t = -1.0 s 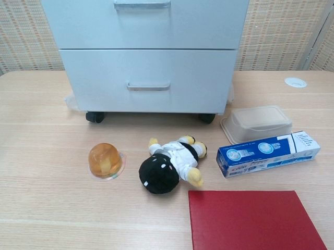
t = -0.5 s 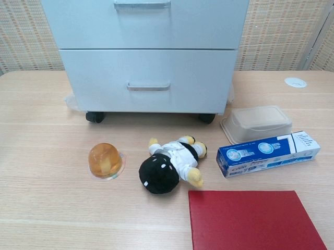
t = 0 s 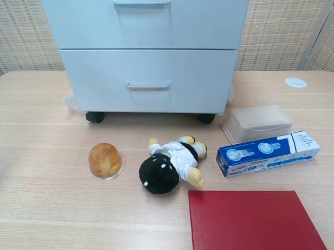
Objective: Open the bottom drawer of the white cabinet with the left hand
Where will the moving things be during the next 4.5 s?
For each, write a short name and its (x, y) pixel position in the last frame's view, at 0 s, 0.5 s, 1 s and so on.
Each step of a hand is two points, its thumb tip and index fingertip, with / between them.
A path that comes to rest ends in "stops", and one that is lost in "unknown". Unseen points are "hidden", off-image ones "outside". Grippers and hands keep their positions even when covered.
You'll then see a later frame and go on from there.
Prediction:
white drawer with handle: (150, 80) (150, 80) (150, 80) (150, 80) (150, 80) (150, 81) (148, 85) (147, 92) (145, 98) (144, 102)
left robot hand: outside (8, 103)/(36, 72) (78, 93)/(102, 77) (109, 92)/(130, 77) (120, 98)/(138, 83) (121, 100)/(138, 86) (117, 108)/(136, 93) (113, 120)/(133, 105) (108, 132)/(130, 117) (104, 125)/(128, 112)

